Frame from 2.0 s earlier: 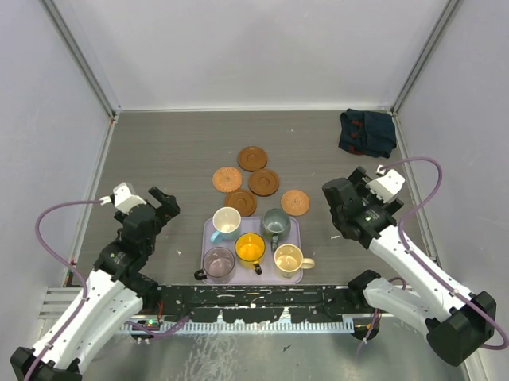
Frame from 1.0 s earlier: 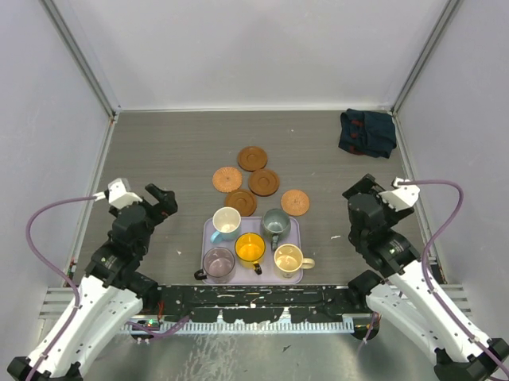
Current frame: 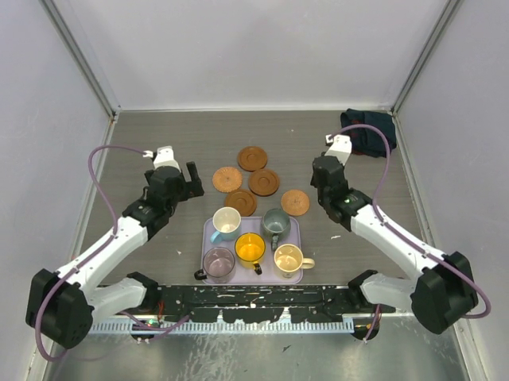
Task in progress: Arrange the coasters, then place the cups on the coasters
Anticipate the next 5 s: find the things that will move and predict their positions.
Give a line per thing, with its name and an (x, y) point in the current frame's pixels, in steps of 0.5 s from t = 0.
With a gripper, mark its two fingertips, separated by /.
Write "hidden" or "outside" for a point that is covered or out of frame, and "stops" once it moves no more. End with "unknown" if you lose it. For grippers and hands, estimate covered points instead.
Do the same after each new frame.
dark brown wooden coaster: (252, 158) (252, 158) (252, 158) (252, 158) (252, 158) (252, 158) (252, 158) (248, 157) (240, 156) (227, 151) (201, 151)
dark brown wooden coaster: (263, 182) (263, 182) (263, 182) (263, 182) (263, 182) (263, 182) (263, 182) (264, 181) (268, 178) (284, 168) (309, 161)
robot's left gripper: (171, 185)/(199, 180) (185, 181)/(209, 177) (197, 178)/(220, 176) (206, 169)/(228, 168) (225, 151)/(247, 152) (248, 153)/(260, 154) (256, 160)/(265, 159) (245, 157)/(256, 155) (232, 150)/(244, 147) (216, 149)/(228, 145) (191, 154)/(203, 148)
robot's right gripper: (323, 168)/(323, 168) (303, 171)/(303, 171) (280, 178)/(280, 178) (268, 182)/(268, 182) (267, 183)/(267, 183) (268, 182)/(268, 182) (266, 183)/(266, 183) (265, 176)/(265, 176) (276, 170)/(276, 170) (294, 162)/(294, 162) (321, 159)/(321, 159)

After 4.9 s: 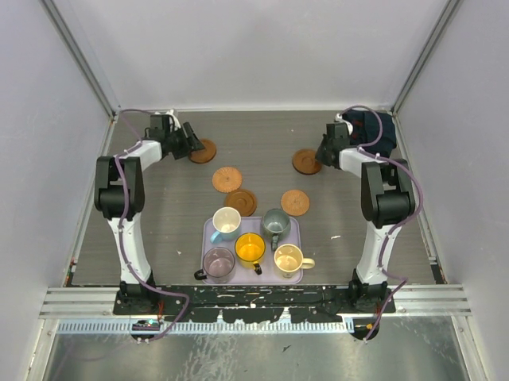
dark brown wooden coaster: (307, 161) (324, 161) (328, 161) stops
light orange woven coaster: (227, 179) (227, 179) (227, 179) (227, 179) (227, 179) (227, 179) (227, 177) (228, 169) (229, 163) (229, 158) (229, 158)
light orange woven coaster: (295, 202) (295, 202) (295, 202) (295, 202) (295, 202) (295, 202) (295, 201) (291, 186) (293, 173) (298, 164) (292, 158)
robot's left gripper: (192, 153)/(203, 147) (187, 159)/(199, 153) (184, 157)/(196, 149) (182, 141)/(195, 134) (213, 177)/(226, 174) (216, 182)/(229, 179) (221, 184)/(234, 181) (221, 176)/(235, 173) (223, 165)/(236, 162) stops
robot's right gripper: (320, 159)/(320, 159) (340, 160)/(340, 160) (334, 158)/(334, 158) (332, 141)/(332, 141) (305, 179)/(305, 179) (298, 196)/(298, 196) (299, 200)/(299, 200) (296, 186)/(296, 186) (301, 167)/(301, 167) (304, 159)/(304, 159) (297, 152)/(297, 152)

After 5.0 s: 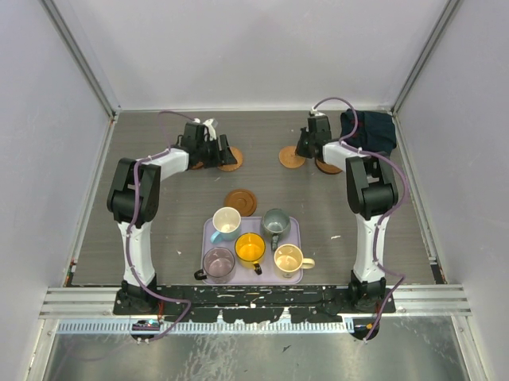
dark brown wooden coaster: (240, 202) (240, 202) (240, 202) (240, 202) (240, 202) (240, 202) (241, 202) (246, 199) (262, 181) (262, 172) (262, 164)
robot's left gripper: (223, 165)/(236, 162) (223, 164)/(236, 161) (225, 162)/(238, 159) (225, 160)/(239, 157) (212, 154)/(227, 150) (193, 170)/(211, 163) (188, 175)/(207, 168) stops
robot's right gripper: (296, 152)/(296, 152) (295, 151)/(295, 151) (296, 151)/(296, 151) (287, 142)/(287, 142) (255, 177)/(255, 177) (248, 202)/(248, 202) (241, 206)/(241, 206) (250, 198)/(250, 198) (265, 175)/(265, 175) (267, 160)/(267, 160) (264, 156)/(264, 156)

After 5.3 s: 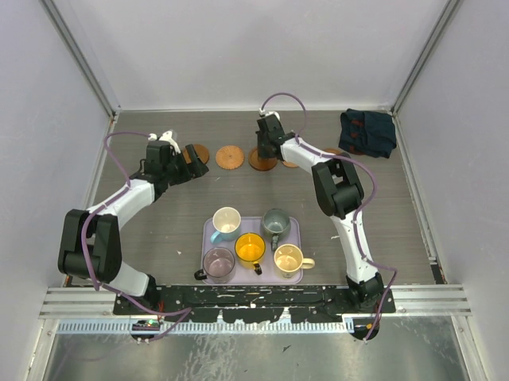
robot's right gripper: (262, 154)/(262, 154) (262, 154)/(262, 154) (262, 153)/(262, 153) (268, 149)/(268, 149) (304, 152)/(304, 152) (345, 160)/(345, 160) (351, 168)/(351, 168) (348, 174)/(348, 174) (345, 172)/(345, 172) (341, 169)/(341, 169) (339, 170)/(339, 170)

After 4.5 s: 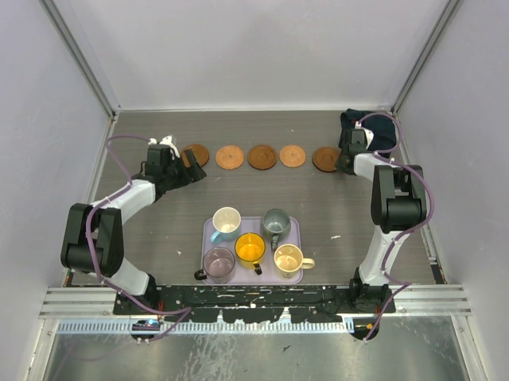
robot's left gripper: (185, 181)/(204, 174) (184, 182)/(203, 174) (184, 182)/(203, 175) (184, 183)/(203, 175) (182, 183)/(201, 175) (175, 182)/(195, 174) (167, 177)/(189, 167) (161, 173)/(184, 163) (149, 179)/(173, 167) (154, 195)/(178, 185) (167, 209)/(191, 204)
robot's right gripper: (341, 169)/(341, 169) (338, 171)/(338, 171) (330, 174)/(330, 174) (329, 170)/(329, 170) (329, 171)/(329, 171) (337, 181)/(337, 181) (352, 177)/(355, 178) (359, 170)/(376, 181) (358, 176)/(384, 192) (350, 182)/(376, 197) (332, 192)/(354, 199)

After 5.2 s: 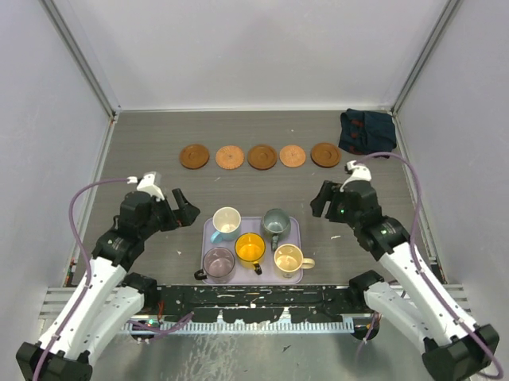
robot's right gripper: (312, 203)/(333, 206) (275, 231)/(296, 226) (264, 241)/(285, 236) (268, 238)/(289, 234) (271, 228)/(290, 226) (273, 233)/(291, 231) (272, 235)/(287, 233) (273, 242)/(291, 239) (273, 239)/(291, 236) (271, 238)/(287, 235) (277, 237)/(281, 237)

